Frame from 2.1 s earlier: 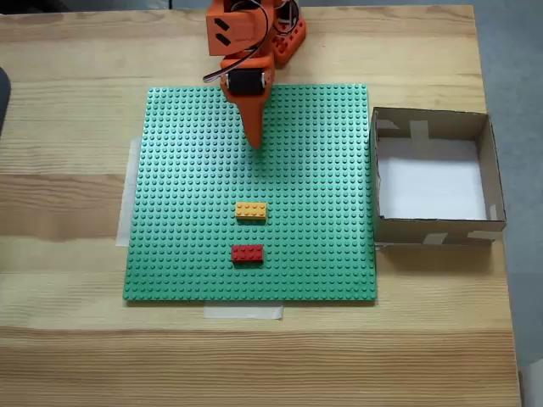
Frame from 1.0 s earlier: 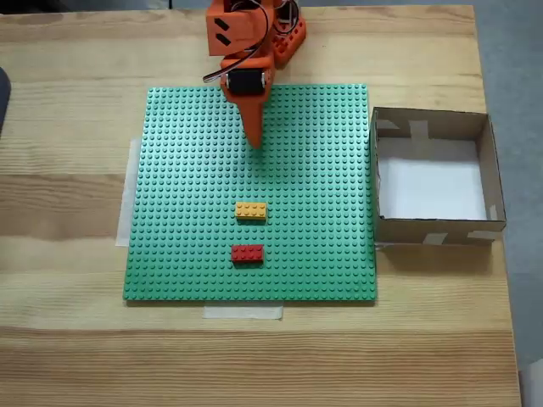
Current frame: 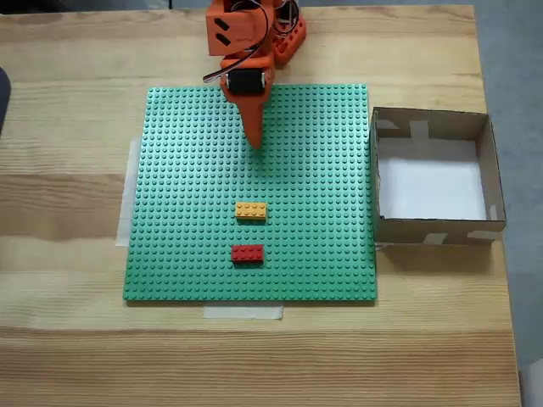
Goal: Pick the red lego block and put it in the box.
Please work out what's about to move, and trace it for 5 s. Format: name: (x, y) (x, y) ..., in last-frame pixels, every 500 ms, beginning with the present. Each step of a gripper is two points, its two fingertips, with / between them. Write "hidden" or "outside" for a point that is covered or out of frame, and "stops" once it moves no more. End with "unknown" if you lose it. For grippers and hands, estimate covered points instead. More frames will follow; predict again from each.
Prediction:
gripper: (253, 151)/(253, 151) (253, 151)/(253, 151) (253, 151)/(253, 151) (253, 151)/(253, 151) (253, 151)/(253, 151) (253, 152)/(253, 152) (255, 145)/(255, 148) (256, 141)/(255, 154) (247, 153)/(246, 174) (242, 178)/(241, 201) (242, 195)/(241, 218)

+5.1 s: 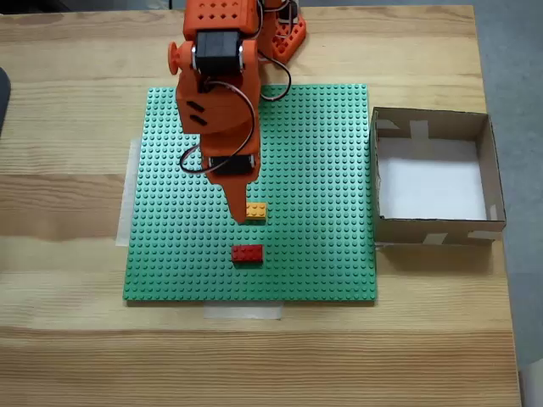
red lego block: (247, 254) (247, 254) (247, 254) (247, 254) (247, 254) (247, 254) (247, 254) (247, 252) (241, 247) (230, 233) (273, 191)
gripper: (242, 200)/(240, 222) (241, 212)/(241, 234) (242, 231)/(242, 252) (248, 242)/(248, 264) (250, 249)/(249, 271) (253, 252)/(253, 274) (250, 252)/(248, 275) (250, 251)/(250, 264) (249, 248)/(248, 258) (234, 238)/(232, 248) (270, 200)/(270, 207)

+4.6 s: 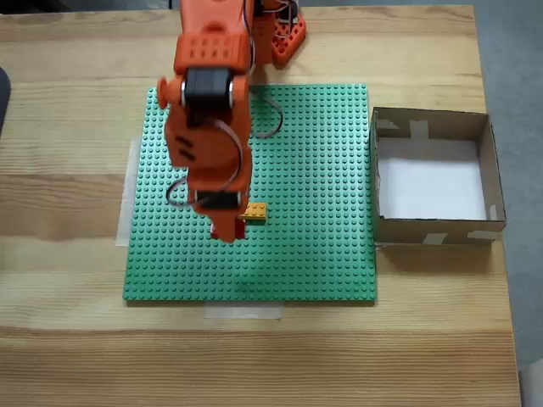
red lego block: (227, 229) (284, 181) (363, 133) (415, 105) (434, 124) (442, 150) (437, 162) (433, 175) (437, 180) (440, 186) (443, 185)
gripper: (233, 233)/(231, 242) (288, 187)/(289, 193) (370, 130)/(375, 134) (421, 106)/(428, 108) (442, 119)/(451, 123) (448, 155)/(457, 160) (441, 170)/(450, 176) (434, 180)/(442, 186) (438, 187)/(447, 193) (443, 191)/(451, 196) (446, 187)/(458, 195)

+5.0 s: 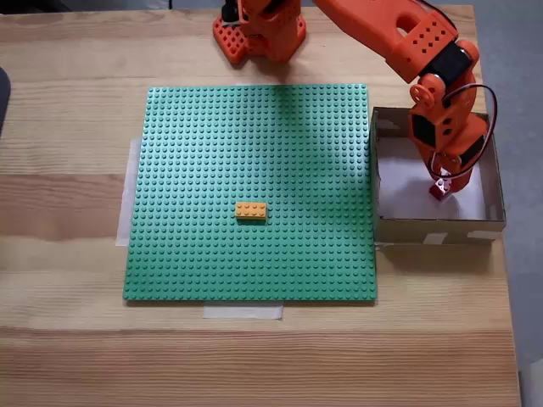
gripper: (446, 187)/(458, 195) (448, 180)/(460, 188) (451, 170)/(463, 176) (425, 144)/(431, 145) (337, 144)/(337, 144) (259, 145)/(259, 145) (256, 151)/(256, 151) (247, 157)/(247, 157) (243, 160)/(243, 160) stops

